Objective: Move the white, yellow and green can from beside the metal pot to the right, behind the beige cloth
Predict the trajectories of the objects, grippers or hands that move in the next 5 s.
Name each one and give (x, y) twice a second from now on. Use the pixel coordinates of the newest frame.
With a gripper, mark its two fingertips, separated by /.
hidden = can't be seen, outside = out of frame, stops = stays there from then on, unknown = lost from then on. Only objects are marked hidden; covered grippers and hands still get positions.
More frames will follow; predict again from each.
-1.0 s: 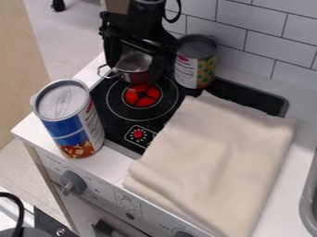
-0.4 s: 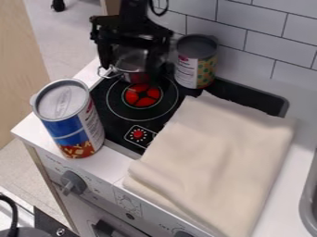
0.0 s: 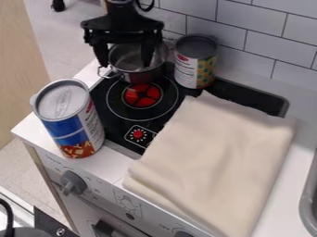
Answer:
white, yellow and green can: (196, 61) (196, 61) (196, 61) (197, 62) (201, 64) (205, 66) (218, 69) (233, 73) (249, 77) (270, 85) (292, 94)
metal pot: (138, 60) (138, 60) (138, 60) (138, 60) (138, 60) (138, 61) (141, 62) (143, 63) stops
black robot gripper: (105, 67)/(147, 66) (101, 55)/(139, 46) (117, 51)/(150, 37) (140, 55)/(171, 41) (153, 59)/(181, 42) (159, 63)/(185, 46) (179, 67)/(202, 50) (203, 71)/(224, 53) (227, 74)/(245, 56) (249, 83)/(266, 64) (270, 92)/(287, 72)

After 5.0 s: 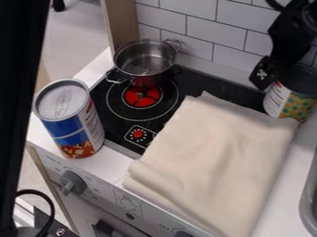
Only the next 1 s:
black robot gripper: (270, 92)/(287, 72) (214, 74)/(237, 58) (162, 69)/(197, 65)

